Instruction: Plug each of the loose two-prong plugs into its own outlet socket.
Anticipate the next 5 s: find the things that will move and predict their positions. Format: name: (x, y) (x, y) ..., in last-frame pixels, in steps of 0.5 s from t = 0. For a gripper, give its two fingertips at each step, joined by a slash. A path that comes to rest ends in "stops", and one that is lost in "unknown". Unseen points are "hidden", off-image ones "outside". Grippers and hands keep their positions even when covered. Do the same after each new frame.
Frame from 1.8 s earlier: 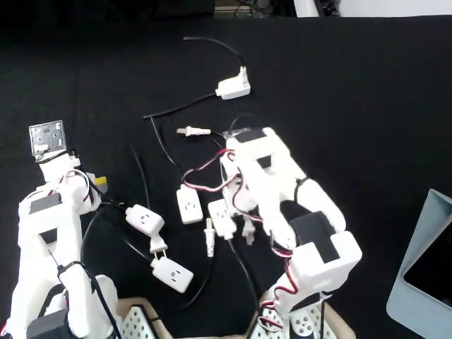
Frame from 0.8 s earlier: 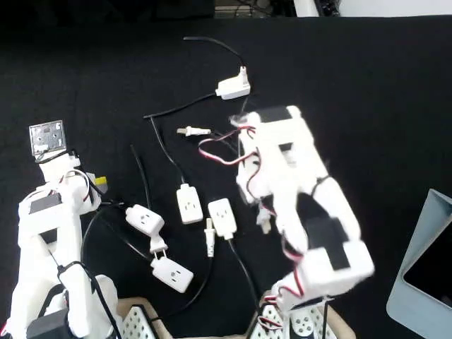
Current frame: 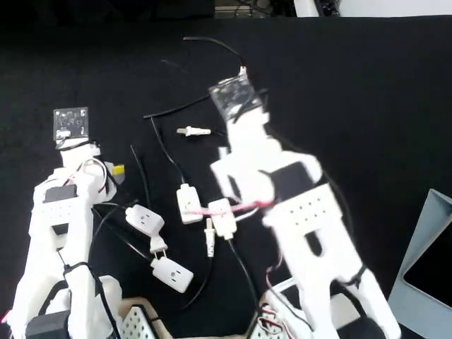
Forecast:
white outlet socket: (189, 205) (189, 205) (189, 205) (189, 205) (189, 205) (189, 205) (189, 205) (189, 205) (188, 205) (168, 206) (150, 203)
left gripper: (124, 168)/(86, 172) (143, 160)/(105, 159) (168, 153)/(124, 151) (181, 160)/(143, 149) (149, 151)/(105, 154) (148, 187)/(102, 177) (162, 182)/(120, 174) (177, 178)/(139, 172) (186, 171)/(162, 168) (161, 171)/(151, 170) (140, 170)/(129, 169)
right gripper: (237, 180)/(247, 176) (216, 198)/(226, 193) (206, 203)/(215, 197) (206, 203)/(215, 197) (222, 196)/(232, 190) (247, 182)/(258, 179) (262, 180)/(273, 178) (277, 178)/(289, 177) (290, 176)/(301, 176) stops

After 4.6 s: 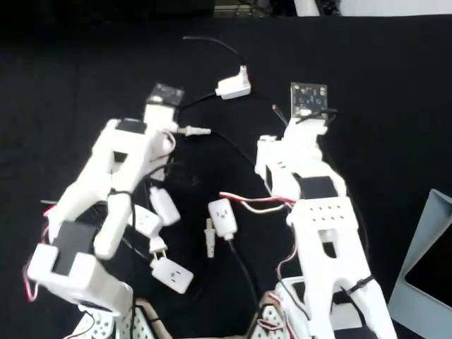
white outlet socket: (164, 206) (146, 202) (140, 214) (146, 216) (149, 212) (148, 213) (153, 208) (162, 194) (165, 178) (165, 178) (172, 194)
white outlet socket: (144, 220) (142, 225) (135, 239) stops
left gripper: (155, 172)/(146, 170) (136, 169)/(124, 169) (122, 201)/(108, 199) (129, 220)/(113, 215) (150, 225)/(131, 213) (153, 220)/(141, 199) (151, 223)/(145, 200) (159, 211)/(147, 191) (169, 201)/(150, 177) (153, 156)/(131, 159) (168, 184)/(142, 176)

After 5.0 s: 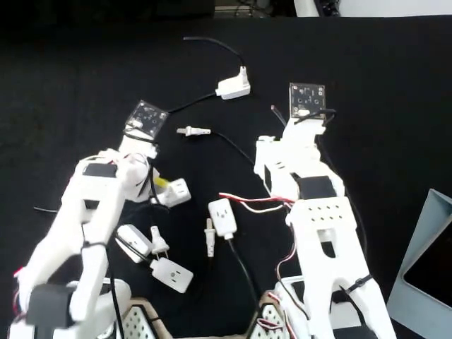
white outlet socket: (172, 194) (172, 194) (172, 194) (172, 193) (172, 193) (173, 193) (164, 202) (164, 201) (213, 136) (260, 124) (287, 119)
left gripper: (168, 184)/(142, 176) (140, 169)/(103, 166) (128, 181)/(88, 184) stops
right gripper: (289, 176)/(300, 176) (256, 179)/(268, 178) (204, 183)/(214, 181) (189, 185)/(199, 182) (190, 184)/(200, 181) (190, 185)/(201, 182) (177, 193)/(187, 189) (172, 191)/(182, 187) (223, 126)/(234, 126) (268, 112)/(281, 115) (263, 107)/(287, 117)

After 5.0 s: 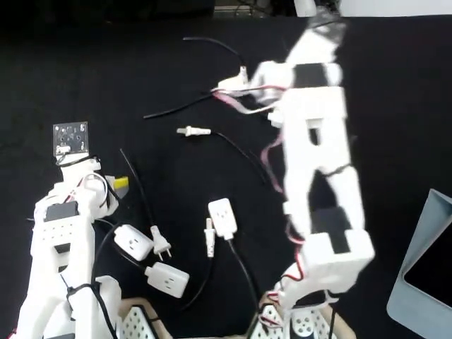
white two-prong plug: (194, 131) (194, 131) (194, 131) (199, 136) (204, 141) (222, 151) (245, 163) (256, 161) stops
white two-prong plug: (160, 243) (160, 243) (160, 243) (160, 243) (160, 243) (160, 243) (160, 243) hidden (174, 198) (173, 200) (173, 204)
white outlet socket: (168, 279) (168, 279) (168, 279) (168, 279) (168, 279) (168, 279) (168, 279) (168, 279) (160, 258) (156, 228) (158, 196)
left gripper: (128, 181)/(87, 185) (128, 181)/(87, 185) (128, 181)/(87, 185) (126, 185)/(87, 185) (124, 190)/(87, 184) (132, 219)/(102, 202) (148, 261)/(126, 231) (164, 292)/(154, 258) (163, 272)/(155, 247) (158, 245)/(148, 224) (154, 221)/(142, 199)
right gripper: (263, 107)/(287, 117) (192, 127)/(210, 140) (197, 126)/(205, 137) (200, 129)/(208, 136) (202, 132)/(212, 135) (219, 142)/(229, 144) (243, 154)/(253, 156) (254, 152)/(263, 155) stops

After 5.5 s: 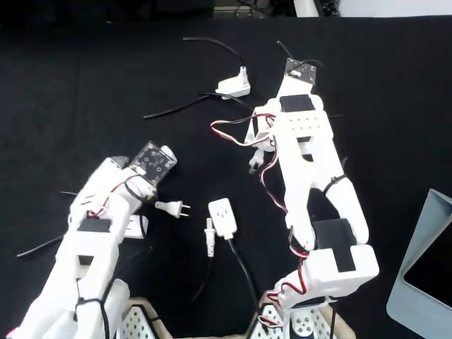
white two-prong plug: (257, 160) (257, 160) (257, 160) (257, 160) (250, 161) (223, 172) (206, 185) (186, 171) (171, 159) (172, 150) (175, 153)
white outlet socket: (159, 163) (159, 164) (160, 164) (166, 187) (168, 193) stops
left gripper: (149, 197)/(135, 174) (134, 185)/(117, 165) (147, 160)/(130, 161) (171, 174)/(153, 173) (165, 163)/(141, 159) (149, 157)/(119, 156) (133, 160)/(102, 160) (142, 166)/(100, 164) (152, 172)/(99, 168) (165, 171)/(106, 164) (173, 168)/(110, 161)
right gripper: (256, 151)/(265, 155) (256, 151)/(265, 155) (256, 151)/(265, 155) (256, 151)/(265, 155) (248, 152)/(258, 155) (218, 165)/(229, 164) (200, 179)/(210, 175) (181, 165)/(191, 164) (166, 151)/(177, 153) (169, 142)/(179, 145) (172, 145)/(182, 148)

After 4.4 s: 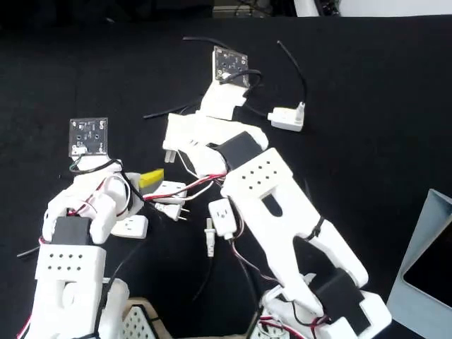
white two-prong plug: (172, 149) (174, 152) (178, 155) (179, 157) (177, 159) hidden hidden hidden hidden hidden hidden
left gripper: (163, 172)/(105, 165) (172, 168)/(110, 161) (173, 167)/(111, 161) (172, 168)/(109, 160) (173, 170)/(111, 160) (169, 159)/(107, 153) (168, 158)/(107, 153) (153, 171)/(100, 161) (153, 190)/(122, 173) (163, 198)/(148, 178) (171, 193)/(163, 173)
right gripper: (168, 141)/(179, 144) (171, 144)/(182, 147) (174, 148)/(185, 150) (175, 149)/(186, 152) (175, 152)/(186, 154) (182, 155)/(192, 157) (182, 162)/(192, 163) (197, 155)/(208, 155) (231, 144)/(242, 146) (243, 141)/(253, 145) (246, 141)/(256, 145)

